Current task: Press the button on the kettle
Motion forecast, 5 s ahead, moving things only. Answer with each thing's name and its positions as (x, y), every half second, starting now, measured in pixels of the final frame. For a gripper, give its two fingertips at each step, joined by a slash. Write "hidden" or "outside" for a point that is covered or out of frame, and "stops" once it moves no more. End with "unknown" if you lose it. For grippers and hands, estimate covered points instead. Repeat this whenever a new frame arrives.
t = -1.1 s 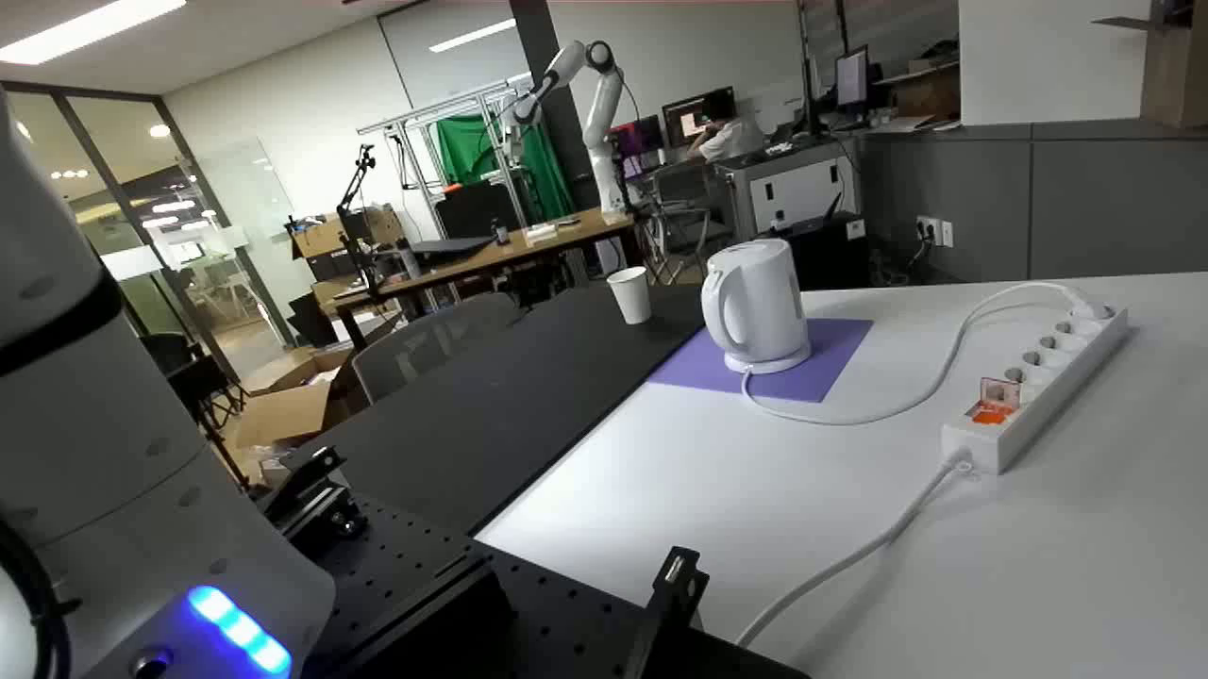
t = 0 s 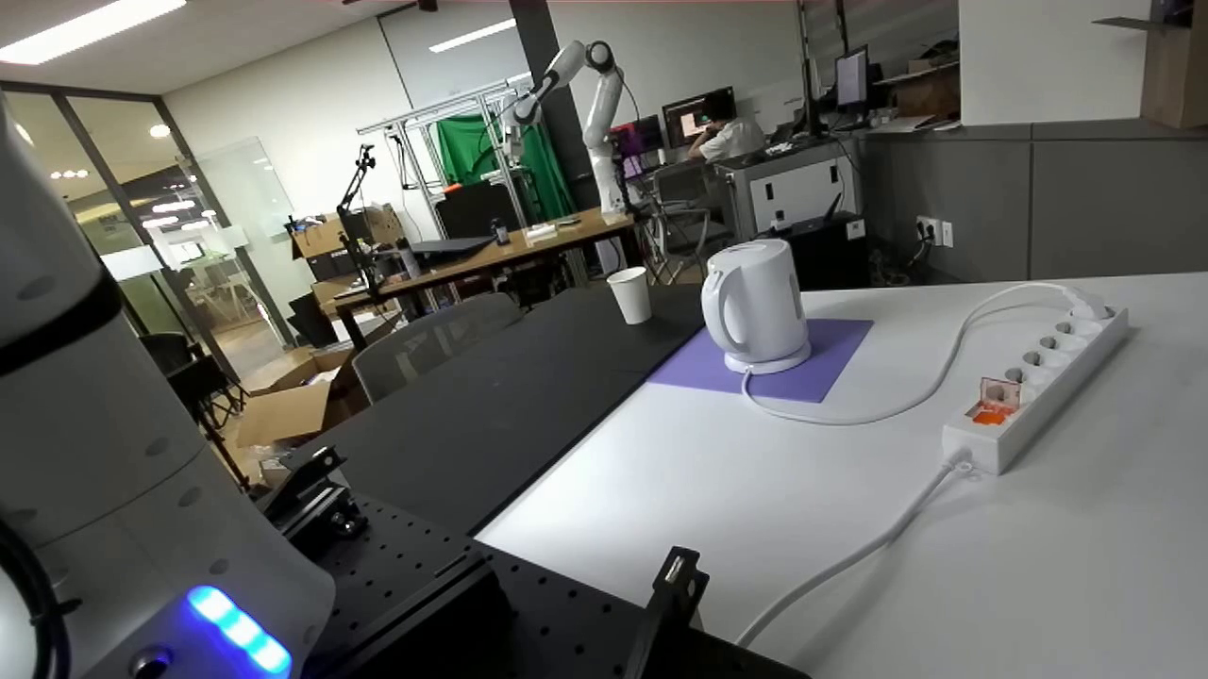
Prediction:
gripper: outside/(436, 7) (591, 68)/(554, 77) (643, 152)/(642, 153) (646, 148)/(645, 148) (651, 166)/(651, 166) (676, 237)/(676, 237) (697, 265)/(697, 265) (708, 264)/(707, 264) (709, 270)/(708, 270) stops

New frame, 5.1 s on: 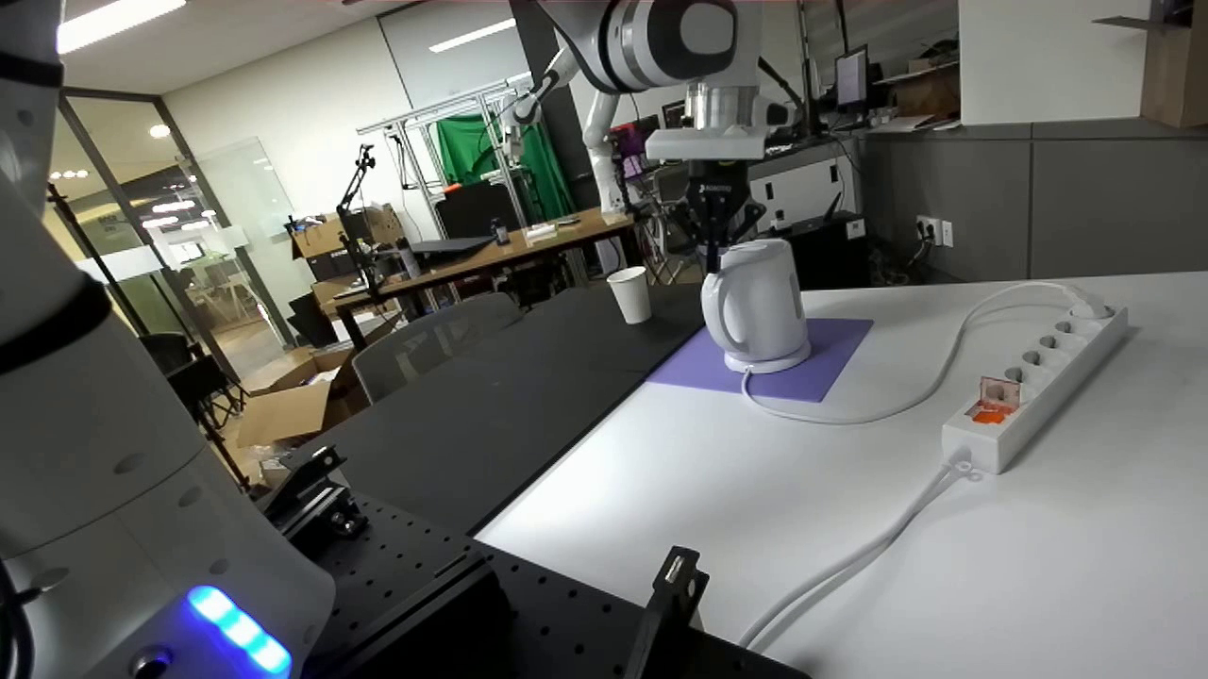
gripper: (715, 271)/(714, 271) (720, 265)/(720, 265) (705, 265)/(705, 265) (696, 271)/(695, 271) (704, 274)/(704, 273) (710, 279)/(709, 279) (716, 273)/(716, 273) (706, 257)/(706, 257) (718, 202)/(717, 202) (731, 197)/(701, 203) (747, 186)/(687, 199)

